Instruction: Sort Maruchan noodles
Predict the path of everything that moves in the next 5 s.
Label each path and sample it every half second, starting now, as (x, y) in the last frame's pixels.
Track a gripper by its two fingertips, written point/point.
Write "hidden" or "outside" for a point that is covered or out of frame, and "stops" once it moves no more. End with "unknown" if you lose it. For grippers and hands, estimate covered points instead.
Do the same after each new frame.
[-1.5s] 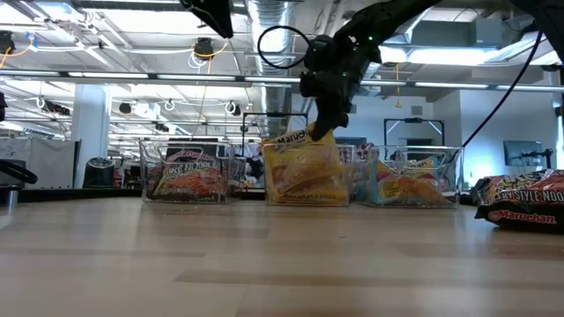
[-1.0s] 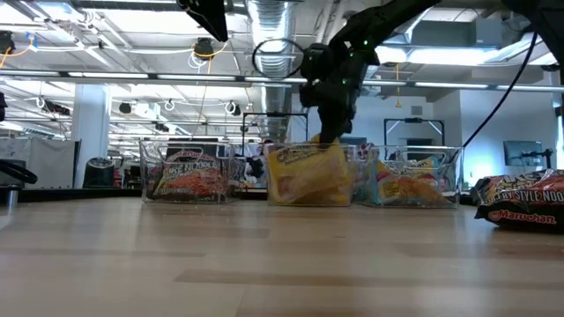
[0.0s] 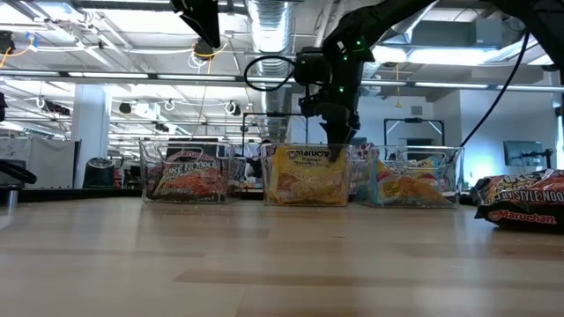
black and red Maruchan noodle packet: (530, 201) (530, 201) (530, 201) (530, 201) (530, 201) (530, 201) (532, 201) (537, 200) (531, 196) (443, 136) (343, 71)
robot's left gripper: (215, 45)/(218, 46) (210, 40)/(215, 39) (174, 38)/(179, 36) (153, 36)/(157, 33) (136, 36)/(138, 31) (128, 43)/(129, 36) (127, 40)/(128, 33) (127, 40)/(127, 33) (119, 43)/(118, 36) (108, 46)/(105, 35) (138, 29)/(143, 11)
robot's right gripper: (332, 162)/(334, 162) (337, 137)/(341, 140) (400, 126)/(399, 129) (476, 117)/(473, 123) outside outside outside outside outside (472, 137)/(472, 137) (355, 73)/(355, 73)

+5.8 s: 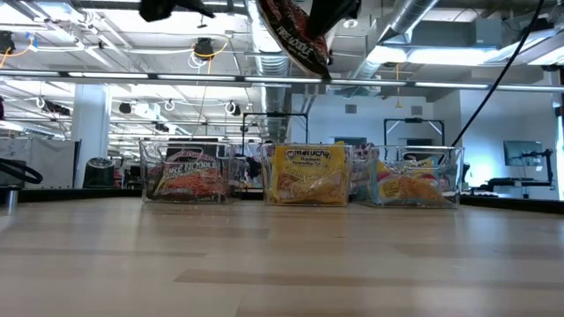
black and red Maruchan noodle packet: (294, 33) (297, 42) (299, 48) (299, 51) (297, 49) (293, 47) (291, 59) (264, 79) (233, 74) (211, 86) (206, 127)
robot's left gripper: (215, 15)/outside (247, 27)/(259, 5) (263, 35)/(276, 12) (272, 34)/(284, 10) (267, 36)/(277, 14) (273, 27)/(274, 24) (264, 38)/(264, 38) (257, 50)/(257, 50) (229, 40)/(229, 40) (207, 57)/(207, 57) (203, 94)/(203, 94)
robot's right gripper: (309, 42)/(309, 42) (312, 54)/(312, 54) (312, 59)/(312, 59) (311, 58)/(311, 59) (307, 54)/(307, 54) (306, 51)/(306, 51) (309, 52)/(305, 52) (325, 64)/(320, 62) (329, 72)/(325, 70) (327, 79)/(325, 76) (327, 82)/(325, 79)

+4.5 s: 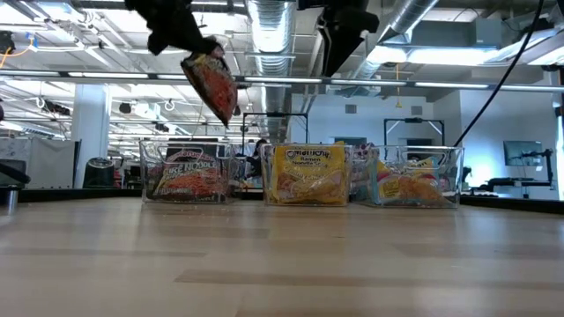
black and red Maruchan noodle packet: (211, 84) (206, 124) (199, 154) (191, 165) (182, 171) (178, 175) (180, 175) (180, 175) stops
robot's left gripper: (208, 53)/(208, 53) (203, 91)/(203, 91) (197, 127)/(197, 127) (188, 139)/(188, 139) (171, 153)/(171, 153) (165, 158)/(165, 157) (158, 148)/(160, 145) (183, 130)/(186, 127) (163, 156)/(165, 154) (173, 142)/(177, 140) (159, 104)/(162, 96)
robot's right gripper: (328, 78)/(325, 76) (327, 82)/(325, 79) (325, 83)/(324, 80) (325, 83)/(324, 81) (326, 85)/(326, 83) (326, 87)/(327, 84) (326, 87)/(327, 84) (325, 86)/(327, 84) (326, 87)/(328, 85) (326, 88)/(328, 86) (331, 89)/(334, 87)

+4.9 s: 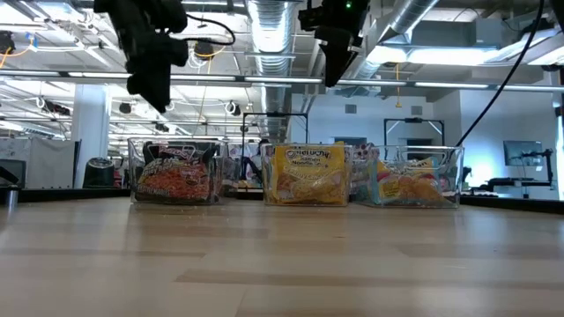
robot's left gripper: (164, 111)/(167, 105) (124, 79)/(125, 65) (69, 33)/(70, 11) outside/(1, 2) (39, 52)/(38, 21) outside outside outside outside outside outside
robot's right gripper: (327, 88)/(331, 86) (333, 85)/(337, 86) (333, 72)/(336, 80) (335, 59)/(335, 69) (330, 41)/(329, 54) (330, 41)/(329, 55) (329, 41)/(329, 55) (326, 40)/(327, 54) (323, 38)/(325, 53) (323, 38)/(324, 53) (318, 38)/(323, 53)

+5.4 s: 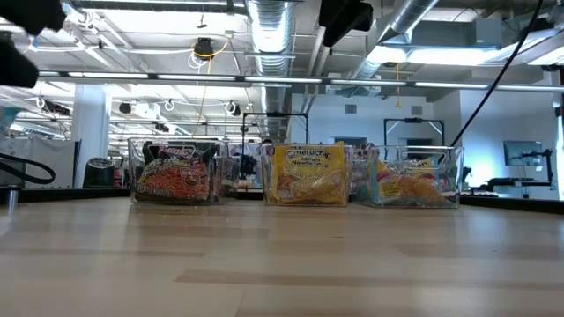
teal and yellow Maruchan noodle packet: (2, 125) (19, 95) (68, 79) (118, 76) (165, 41) (183, 23) (197, 13) (208, 12) (211, 14) (212, 17) (242, 32)
robot's left gripper: outside outside (74, 53)/(74, 53) (124, 57)/(123, 57) (165, 25)/(165, 25) outside outside outside outside outside outside
robot's right gripper: (322, 28)/(327, 48) (328, 8)/(331, 35) outside/(303, 26) outside/(285, 26) outside/(273, 17) outside outside/(244, 5) outside/(242, 1) outside outside (252, 4)/(252, 5)

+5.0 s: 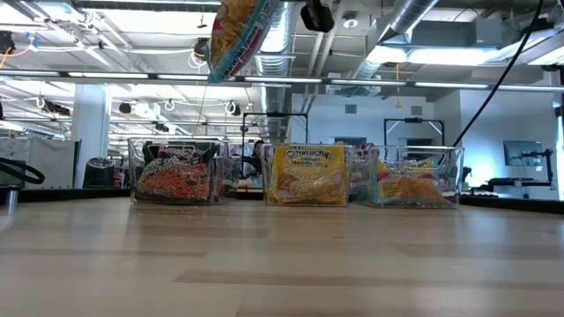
teal and yellow Maruchan noodle packet: (242, 32) (277, 40) (335, 42) (360, 63) (386, 85) (412, 106) (409, 127) (406, 148) (407, 158) (409, 160) (412, 162)
robot's right gripper: (252, 4)/(252, 5) (282, 12)/(282, 13) (333, 20)/(334, 21) (379, 21)/(379, 21) (420, 38)/(420, 38) (419, 85)/(419, 86) (399, 118)/(400, 118) (406, 139)/(407, 140) (412, 135)/(412, 136) (416, 125)/(418, 129) (396, 118)/(398, 122)

